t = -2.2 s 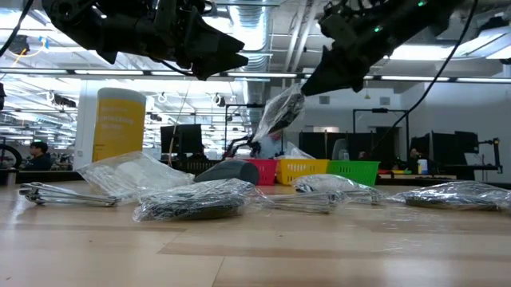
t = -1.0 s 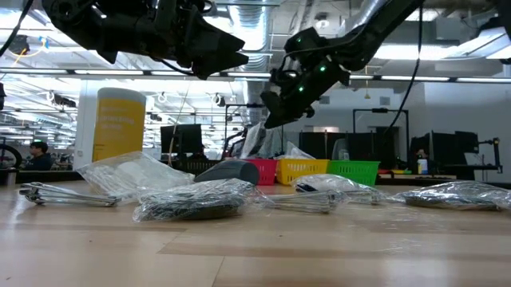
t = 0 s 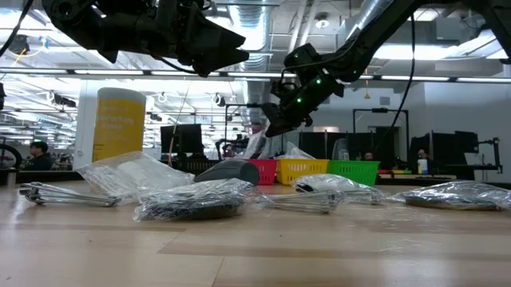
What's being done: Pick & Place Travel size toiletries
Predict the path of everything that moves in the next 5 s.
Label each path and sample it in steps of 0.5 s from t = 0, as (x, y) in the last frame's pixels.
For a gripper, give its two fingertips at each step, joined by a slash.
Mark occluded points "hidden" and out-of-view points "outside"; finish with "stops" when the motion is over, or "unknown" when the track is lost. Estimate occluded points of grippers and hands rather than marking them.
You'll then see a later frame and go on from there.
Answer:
clear bag of dark toiletries: (255, 147) (254, 151) (256, 155) stops
robot's right gripper: (266, 135)/(266, 135) (263, 140)/(263, 140) (268, 145)/(273, 144) (265, 130)/(275, 129) (273, 134)/(279, 134) (273, 136)/(278, 136) (299, 139)/(303, 140) (335, 149)/(335, 151) (336, 160)/(337, 161) (340, 194)/(342, 189) (345, 191)/(345, 191)

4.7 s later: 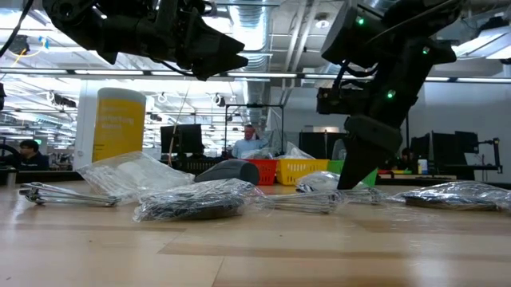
bag of white cotton swabs: (330, 184) (330, 180) (311, 153) (308, 137) (307, 123) (306, 125) (305, 132) (302, 148) (301, 155) stops
robot's right gripper: (341, 192)/(342, 189) (337, 184)/(337, 184) (314, 146)/(314, 146) (305, 126)/(305, 126) (307, 116)/(307, 116) (308, 117)/(308, 117) (303, 127)/(303, 127) (300, 149)/(300, 149) (299, 153)/(300, 152) (298, 158)/(302, 155) (292, 162)/(301, 154)

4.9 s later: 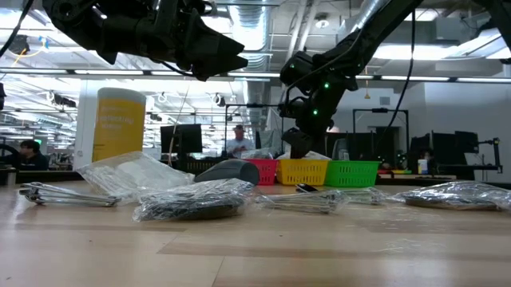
robot's right gripper: (292, 162)/(301, 155) (285, 150)/(295, 142) (289, 150)/(298, 142) (285, 139)/(296, 136) (302, 155)/(313, 152) (300, 150)/(316, 150) (296, 167)/(315, 168) (295, 203)/(315, 199) (308, 207)/(312, 206) (294, 165)/(297, 166) (269, 82)/(272, 84)

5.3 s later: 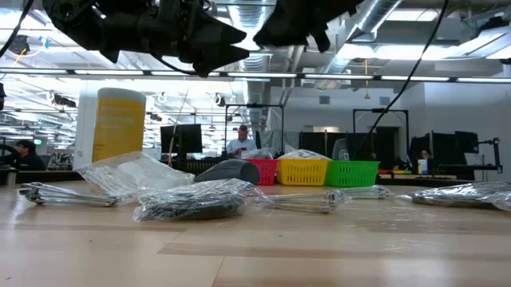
robot's left gripper: (250, 53)/(247, 38) (251, 28)/(249, 9) (251, 18)/outside (271, 22)/(271, 2) (272, 9)/(272, 4) (268, 14)/(268, 14) (230, 66)/(230, 66) (222, 106)/(222, 106) (224, 123)/(225, 123) (214, 128)/(215, 128) (215, 151)/(216, 151)
robot's right gripper: (254, 42)/(257, 45) (241, 0)/(243, 4) outside outside outside outside/(243, 4) (244, 9)/(253, 16) (245, 11)/(253, 18) (245, 14)/(253, 20) stops

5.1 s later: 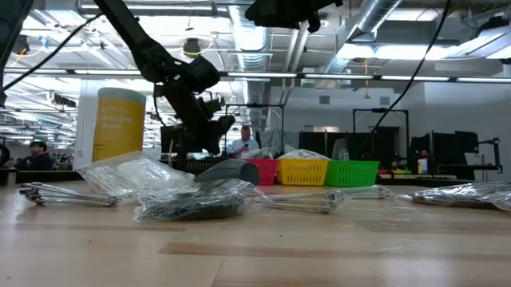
robot's left gripper: (217, 154)/(217, 154) (217, 156)/(219, 156) (216, 154)/(222, 154) (238, 122)/(241, 120) (227, 119)/(225, 115) (201, 136)/(194, 133) (185, 155)/(177, 152) (164, 170)/(155, 166) (149, 147)/(141, 135) (127, 156)/(118, 145) (120, 170)/(113, 161)
robot's right gripper: (246, 18)/(253, 23) (246, 22)/(254, 27) (246, 22)/(254, 27) (246, 20)/(253, 25) (247, 22)/(254, 27) (248, 26)/(255, 30) (253, 39)/(260, 43) (254, 41)/(260, 44) stops

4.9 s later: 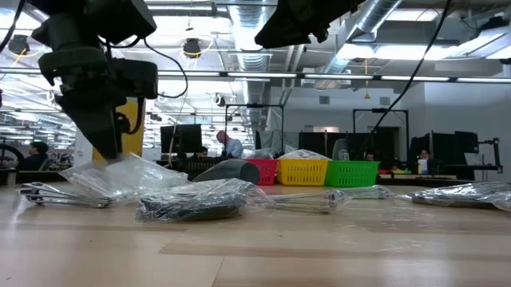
bag of white cotton swabs: (125, 177) (150, 179) (154, 173) (162, 133) (191, 76) (209, 37) (212, 32) (213, 30) (214, 29) (223, 54) (274, 98)
robot's left gripper: (119, 169)/(112, 160) (120, 176)/(114, 166) (119, 170)/(119, 170) (145, 104)/(145, 104) (181, 57)/(181, 57) (194, 32)/(194, 32) (196, 28)/(196, 28) (196, 26)/(196, 26) (196, 26)/(196, 26) (195, 36)/(195, 32) (194, 40)/(194, 37)
robot's right gripper: (255, 43)/(261, 46) (255, 43)/(261, 46) (255, 44)/(261, 47) (255, 44)/(262, 47) (248, 34)/(254, 41) (245, 32)/(252, 40) (238, 24)/(244, 33) (235, 24)/(237, 28) (237, 29)/(237, 29) (248, 52)/(248, 52) (292, 87)/(292, 87)

